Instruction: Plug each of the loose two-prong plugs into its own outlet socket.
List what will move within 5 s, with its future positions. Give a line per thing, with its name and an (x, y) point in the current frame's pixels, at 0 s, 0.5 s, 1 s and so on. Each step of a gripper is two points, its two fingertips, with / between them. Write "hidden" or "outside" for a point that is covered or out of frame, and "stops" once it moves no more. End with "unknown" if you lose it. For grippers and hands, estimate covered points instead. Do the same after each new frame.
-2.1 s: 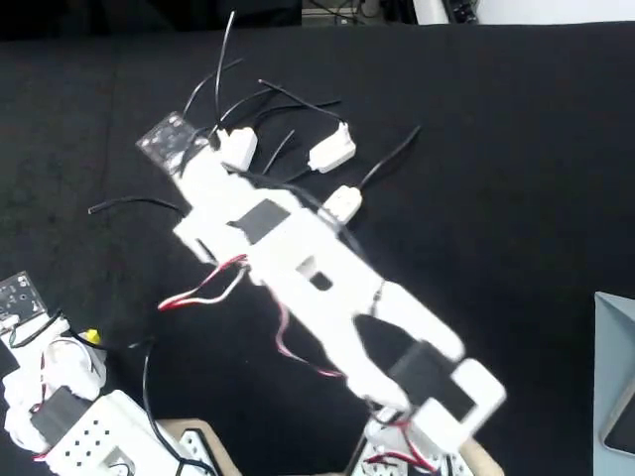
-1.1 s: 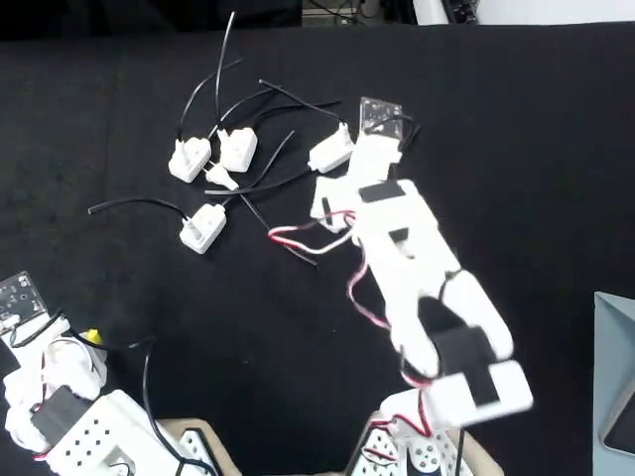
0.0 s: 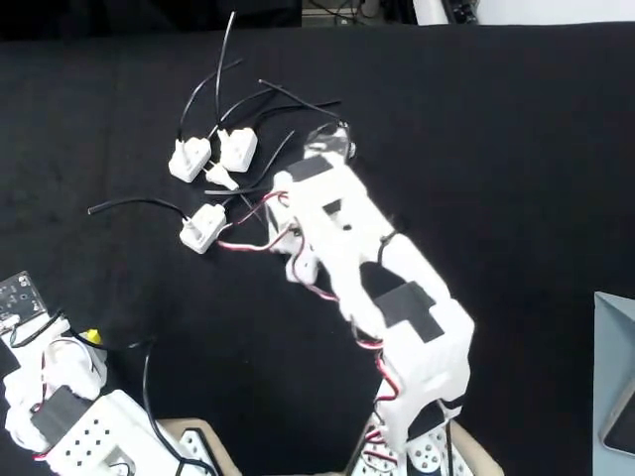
white outlet socket: (304, 264) (302, 276) (302, 283) (302, 283) (303, 282) (292, 266) (301, 253) (312, 251) (312, 251) (312, 251) (313, 257)
white two-prong plug: (220, 176) (220, 176) (220, 176) (220, 176) (221, 176) (219, 170) (238, 180) (252, 190) (252, 190) (250, 189) (283, 174)
right gripper: (307, 256)/(331, 240) (286, 230)/(315, 215) (276, 211)/(304, 197) (270, 220)/(292, 207) (266, 226)/(281, 215) (264, 196)/(273, 189) (284, 156)/(298, 148) (288, 171)/(309, 160) (266, 203)/(289, 188) (260, 206)/(275, 196) (299, 191)/(310, 185)

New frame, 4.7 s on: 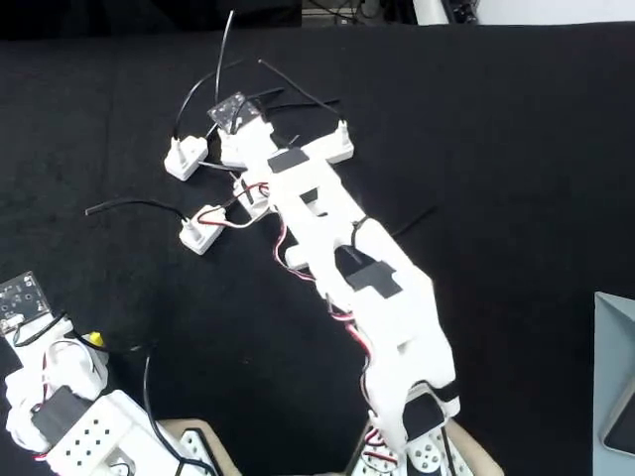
white outlet socket: (312, 251) (315, 262) (317, 273) stops
white two-prong plug: (248, 188) (307, 165) (365, 142) (348, 181) (338, 204) stops
left gripper: (96, 335)/(88, 339) (97, 336)/(89, 340) (98, 336)/(89, 340) (98, 336)/(89, 340) (98, 336)/(89, 340) (98, 336)/(89, 340) (98, 336)/(89, 340) (98, 336)/(89, 340) (111, 325)/(100, 328) (182, 281)/(163, 276) (281, 291)/(255, 260)
right gripper: (262, 203)/(272, 196) (324, 183)/(335, 177) (387, 163)/(398, 158) (401, 185)/(425, 183) (394, 199)/(424, 203) (369, 204)/(396, 215) (365, 214)/(390, 224) (367, 221)/(390, 231) (395, 215)/(419, 224) (434, 212)/(461, 217) (443, 230)/(469, 235)

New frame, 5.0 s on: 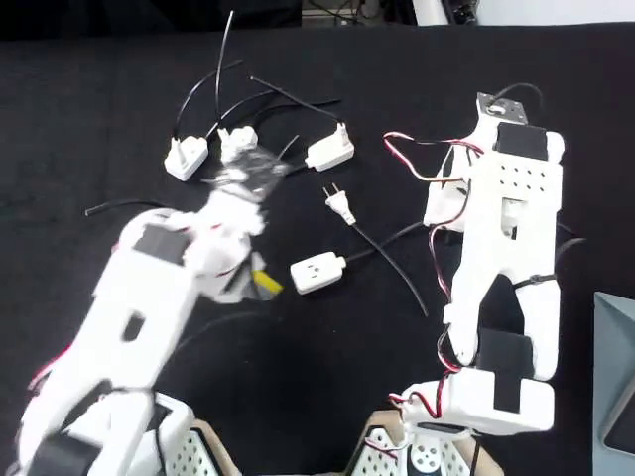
white outlet socket: (317, 273) (317, 273) (312, 275) (308, 268) (278, 293) (257, 302) (249, 292) (247, 287) (245, 285) (244, 291) (243, 297)
left gripper: (281, 291)/(255, 260) (334, 292)/(307, 256) (335, 306)/(307, 261) (323, 285)/(304, 258) (297, 308)/(275, 278) (272, 313)/(252, 285) (260, 300)/(242, 276) (259, 298)/(238, 275) (258, 298)/(235, 275) (256, 304)/(235, 280) (255, 310)/(234, 285)
right gripper: (443, 230)/(469, 235) (450, 238)/(476, 243) (461, 243)/(487, 248) (461, 243)/(487, 248) (459, 247)/(485, 252) (457, 249)/(483, 254) (456, 249)/(481, 253) (451, 248)/(477, 253) (441, 245)/(466, 251) (409, 233)/(432, 244) (376, 222)/(398, 238)

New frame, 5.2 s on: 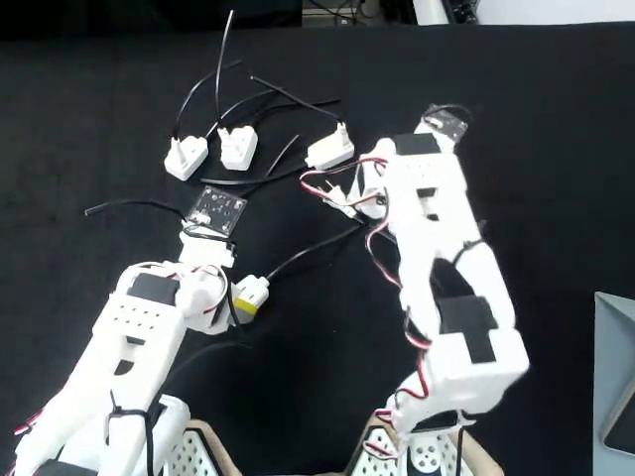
white two-prong plug: (337, 199) (338, 198) (339, 198) (334, 227) (391, 204) (383, 218) (360, 241) (350, 250) hidden hidden hidden
right gripper: (363, 217)/(384, 235) (369, 219)/(382, 234) (374, 222)/(380, 233) (400, 220)/(405, 229) (415, 179)/(422, 185) (398, 182)/(413, 184) (374, 197)/(398, 194) (368, 239)/(392, 223) (350, 260)/(372, 240) (346, 261)/(363, 242) (351, 249)/(364, 235)

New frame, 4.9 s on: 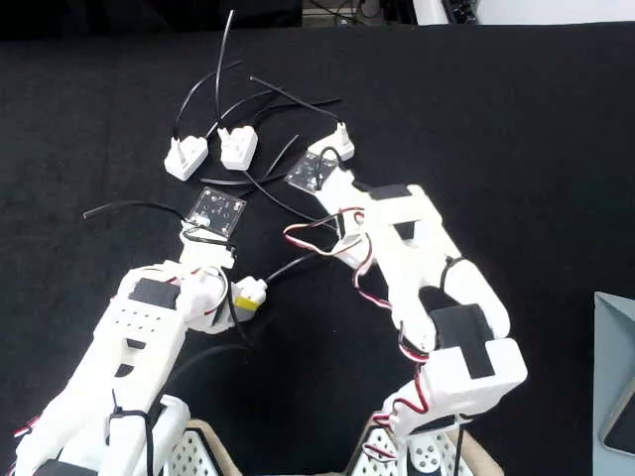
white two-prong plug: hidden (361, 215) (338, 230) (279, 266) (256, 289) (264, 298) (247, 283) (231, 292) (231, 296) (232, 296) (234, 301)
left gripper: (256, 310)/(234, 287) (255, 308)/(227, 281) (237, 274)/(196, 251) (217, 237)/(151, 236) (249, 240)/(182, 233) (266, 269)/(193, 249) (173, 235)/(101, 247) (130, 241)/(69, 273) stops
right gripper: (350, 253)/(363, 239) (355, 234)/(370, 221) (329, 240)/(348, 227) (265, 271)/(287, 257) (239, 291)/(257, 272) (249, 306)/(265, 278) (227, 278)/(249, 265) (211, 289)/(232, 276) (211, 294)/(232, 280) (212, 295)/(233, 281) (216, 301)/(236, 287)

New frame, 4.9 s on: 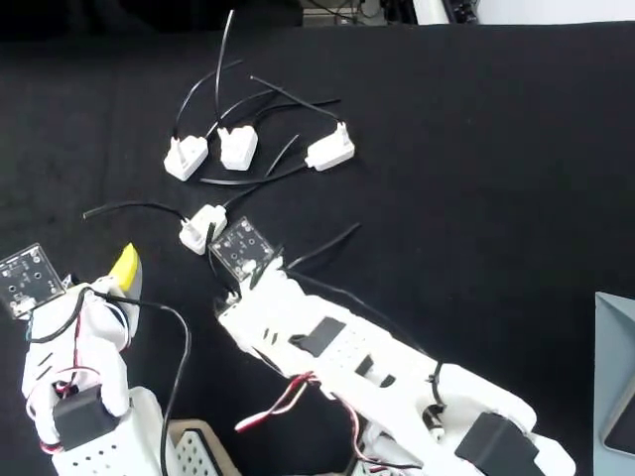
white outlet socket: hidden hidden hidden hidden hidden hidden (245, 233) (245, 237) (247, 243) (252, 252) (254, 256)
white two-prong plug: (234, 300) (233, 302) (233, 300) hidden hidden hidden (239, 226) (241, 236) (243, 249) (250, 274) (253, 285)
left gripper: (130, 243)/(70, 274) (130, 243)/(70, 274) (130, 243)/(70, 274) (131, 244)/(73, 275) (132, 244)/(73, 276) (134, 247)/(75, 279) (135, 249)/(76, 281) (135, 249)/(76, 280) (136, 251)/(84, 280) (144, 270)/(122, 279) (162, 279)/(152, 280)
right gripper: (216, 300)/(236, 287) (216, 304)/(235, 289) (217, 304)/(236, 290) (220, 303)/(239, 288) (222, 304)/(241, 290) (229, 255)/(248, 242) (240, 173)/(263, 169) (246, 197)/(269, 179) (276, 249)/(295, 225) (335, 265)/(349, 258) (368, 292)/(380, 290)

